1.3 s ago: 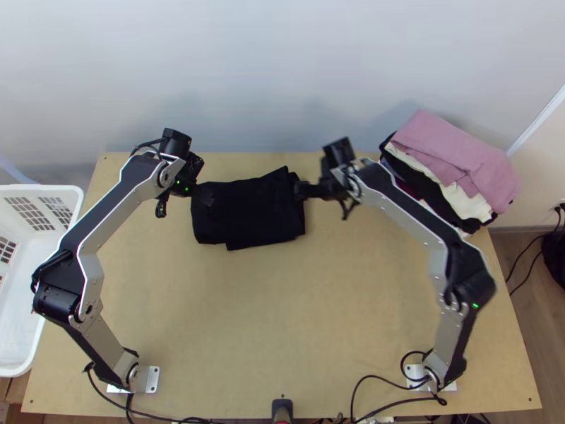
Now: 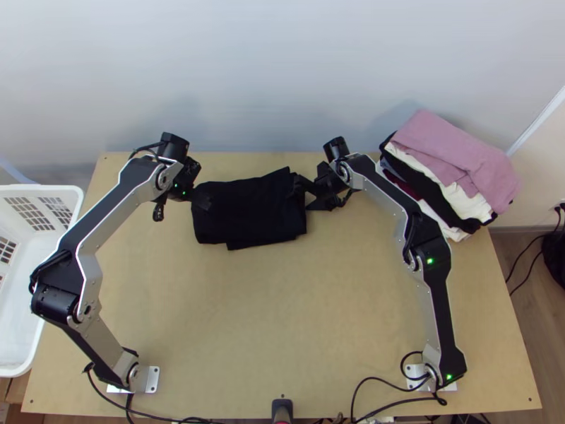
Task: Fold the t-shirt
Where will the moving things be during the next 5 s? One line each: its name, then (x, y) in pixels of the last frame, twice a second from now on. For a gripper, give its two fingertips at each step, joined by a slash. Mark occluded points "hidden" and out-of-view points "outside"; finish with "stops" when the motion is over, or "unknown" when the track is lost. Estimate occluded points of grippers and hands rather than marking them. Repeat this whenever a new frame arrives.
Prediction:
black folded t-shirt: (251, 210) (245, 211) (251, 204) (309, 157) (379, 101) (441, 87) (456, 103) (461, 130) (463, 145) (463, 148) (461, 151)
robot's left gripper: (194, 194)/(194, 194) (184, 193)/(184, 193) (180, 196)/(180, 196) (168, 181)/(168, 181) (154, 181)/(154, 181) (153, 180)/(153, 180) (156, 179)/(156, 179) (160, 180)/(160, 180) (160, 180)/(160, 180) (160, 179)/(160, 179) (155, 176)/(155, 176)
robot's right gripper: (296, 202)/(296, 202) (268, 204)/(268, 204) (265, 207)/(265, 207) (306, 139)/(306, 139) (386, 75)/(386, 75) (447, 59)/(447, 59) (466, 84)/(466, 84) (482, 118)/(482, 118) (500, 155)/(500, 155) outside (504, 125)/(504, 125)

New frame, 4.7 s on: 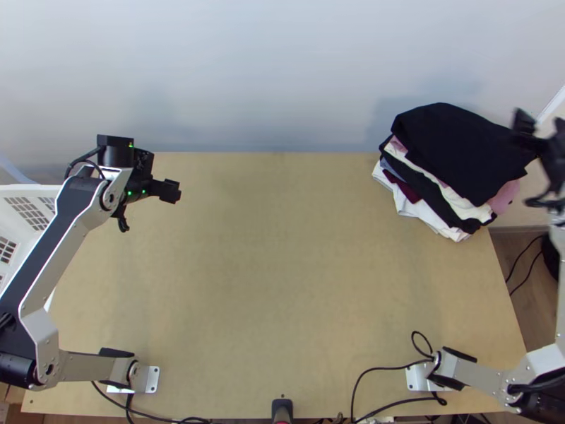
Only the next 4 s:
robot's left gripper: (160, 178)/(160, 178) (146, 175)/(146, 175) (141, 175)/(141, 175) (128, 173)/(128, 173) (74, 151)/(74, 151) (24, 193)/(24, 193) (40, 245)/(40, 245) (87, 258)/(87, 258) (100, 260)/(100, 260)
robot's right gripper: (539, 110)/(539, 110) (492, 147)/(492, 147) (493, 105)/(493, 105) (466, 125)/(466, 125) (546, 78)/(546, 78) (561, 132)/(561, 132) (463, 218)/(463, 218) (427, 252)/(427, 252) (437, 253)/(437, 253)

